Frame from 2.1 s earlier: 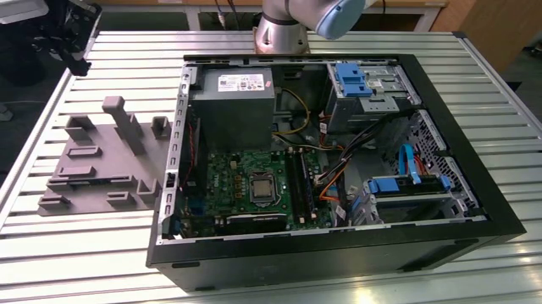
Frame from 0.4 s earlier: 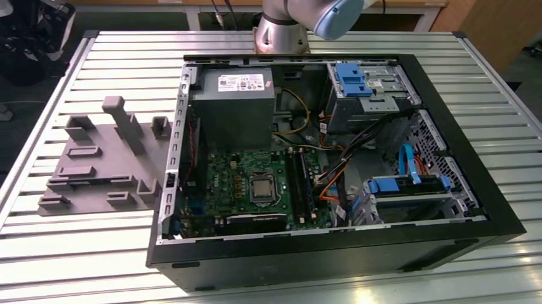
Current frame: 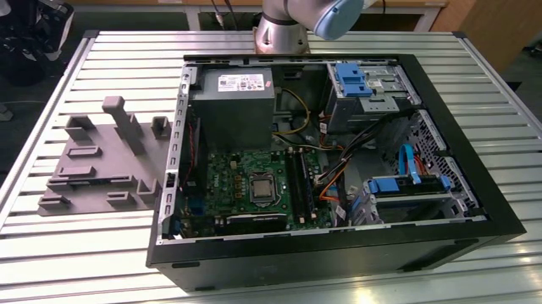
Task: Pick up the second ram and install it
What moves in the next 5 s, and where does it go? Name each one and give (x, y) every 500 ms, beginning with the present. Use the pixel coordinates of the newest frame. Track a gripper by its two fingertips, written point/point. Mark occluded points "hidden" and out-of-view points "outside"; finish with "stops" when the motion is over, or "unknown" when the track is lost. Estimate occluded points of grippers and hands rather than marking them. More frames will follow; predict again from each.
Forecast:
gripper: (63, 78)/(63, 78) (61, 78)/(61, 78) (60, 78)/(59, 78) (58, 78)/(57, 78) (56, 78)/(55, 78) (54, 78)/(54, 78) (52, 78)/(52, 78) (51, 78)/(50, 78) (49, 78)/(48, 78) stops

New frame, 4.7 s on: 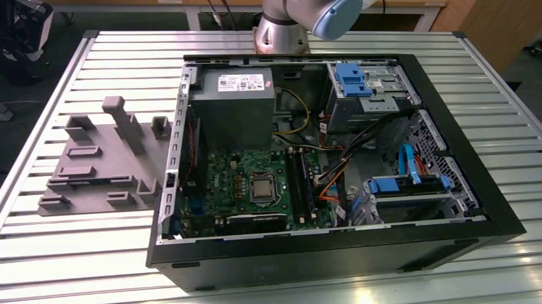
gripper: (46, 78)/(46, 78) (44, 78)/(44, 78) (43, 78)/(42, 78) (41, 78)/(40, 78) (39, 78)/(39, 78) (37, 78)/(37, 78) (35, 79)/(35, 79) (33, 79)/(33, 79) (31, 79)/(31, 79) stops

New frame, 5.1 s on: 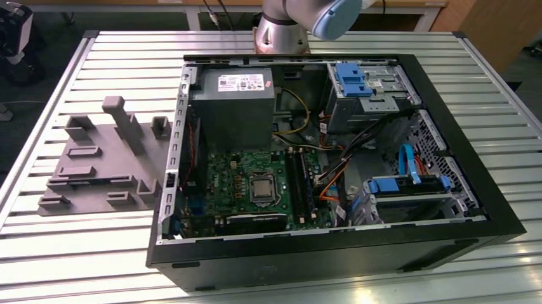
gripper: (29, 82)/(28, 82) (28, 85)/(28, 85) (28, 87)/(28, 87) (28, 88)/(28, 88) (28, 88)/(28, 88) (28, 88)/(28, 88) (28, 88)/(28, 88) (28, 89)/(27, 89) (27, 93)/(27, 93) stops

